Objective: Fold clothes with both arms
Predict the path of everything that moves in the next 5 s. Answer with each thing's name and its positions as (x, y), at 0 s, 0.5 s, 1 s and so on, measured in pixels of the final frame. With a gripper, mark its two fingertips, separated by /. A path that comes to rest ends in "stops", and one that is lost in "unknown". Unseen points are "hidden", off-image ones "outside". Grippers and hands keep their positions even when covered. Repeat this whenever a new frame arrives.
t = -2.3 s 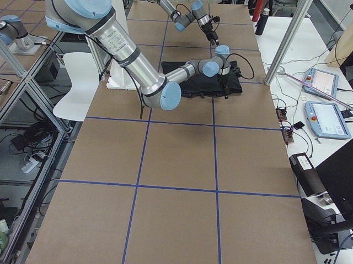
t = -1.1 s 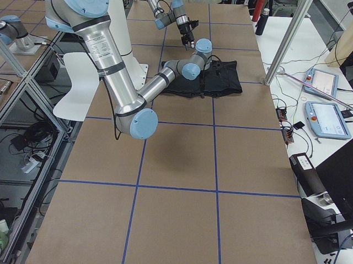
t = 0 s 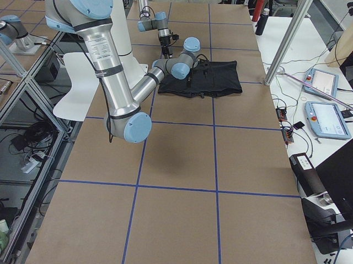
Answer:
robot's right gripper: (190, 75)/(189, 87) (190, 75)/(188, 87) (190, 75)/(188, 87) (190, 75)/(188, 87) (190, 75)/(188, 87) (189, 76)/(188, 88) (189, 76)/(188, 88) (189, 76)/(188, 88) (188, 76)/(186, 87) (180, 74)/(177, 85) (169, 77)/(166, 87)

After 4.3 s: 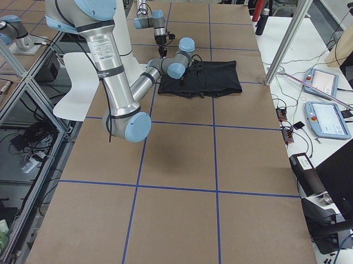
robot's right gripper: (184, 74)/(182, 86) (173, 76)/(170, 86) (166, 80)/(162, 89) (166, 82)/(162, 92) (166, 83)/(162, 92) (165, 83)/(162, 92) (165, 83)/(162, 91) (165, 85)/(163, 90) (165, 84)/(163, 90) (165, 82)/(162, 92) (165, 84)/(162, 93)

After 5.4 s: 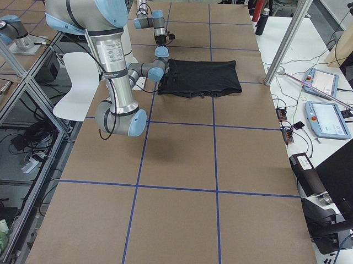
black garment: (200, 79) (200, 79) (200, 78) (199, 78) (199, 78) (196, 79) (191, 80) (187, 79) (183, 77) (179, 76) (176, 75)
robot's left gripper: (164, 62)/(164, 62) (164, 62)/(164, 62) (164, 62)/(164, 62) (165, 62)/(165, 62) (165, 61)/(165, 61) (164, 60)/(164, 60) (155, 61)/(155, 61) (149, 59)/(149, 59) (148, 50)/(148, 50) (144, 43)/(144, 43) (142, 41)/(142, 41)
robot's right gripper: (165, 84)/(161, 93) (165, 86)/(162, 94) (165, 87)/(163, 92) (164, 88)/(164, 89) (164, 86)/(164, 86) (158, 84)/(157, 84) (151, 84)/(151, 85) (149, 81)/(149, 82) (149, 75)/(149, 75) (145, 68)/(145, 69) (144, 65)/(144, 66)

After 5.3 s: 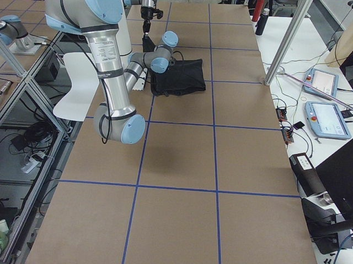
black garment: (174, 74) (178, 74) (182, 74) (184, 74) (186, 74) (187, 74) (187, 75) stops
robot's left gripper: (146, 40)/(146, 40) (156, 37)/(157, 37) (169, 42)/(169, 42) (181, 45)/(181, 45) (187, 46)/(187, 46) (190, 51)/(191, 51) (194, 54)/(194, 54) (196, 56)/(196, 56) (197, 56)/(197, 56) (199, 51)/(205, 51) (200, 46)/(205, 45)
robot's right gripper: (150, 66)/(150, 67) (165, 63)/(164, 64) (175, 66)/(175, 66) (185, 68)/(184, 69) (191, 71)/(191, 71) (195, 69)/(195, 70) (199, 73)/(198, 73) (200, 76)/(200, 77) (203, 76)/(202, 79) (210, 71)/(204, 80) (214, 69)/(208, 79)

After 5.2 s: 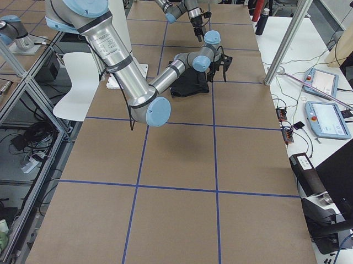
robot's left gripper: (201, 42)/(205, 42) (210, 28)/(211, 30) (216, 18)/(215, 22) (217, 11)/(215, 16) (218, 10)/(216, 15) (214, 10)/(212, 15) (211, 6)/(208, 12) outside/(206, 5) outside/(200, 4) outside/(196, 0) outside
robot's right gripper: (217, 71)/(211, 82) (223, 88)/(221, 99) (222, 109)/(223, 121) (217, 122)/(219, 135) (219, 124)/(221, 138) (219, 137)/(220, 151) (213, 150)/(215, 166) (204, 159)/(205, 176) (195, 164)/(195, 183) (191, 166)/(190, 185) (188, 157)/(187, 176)

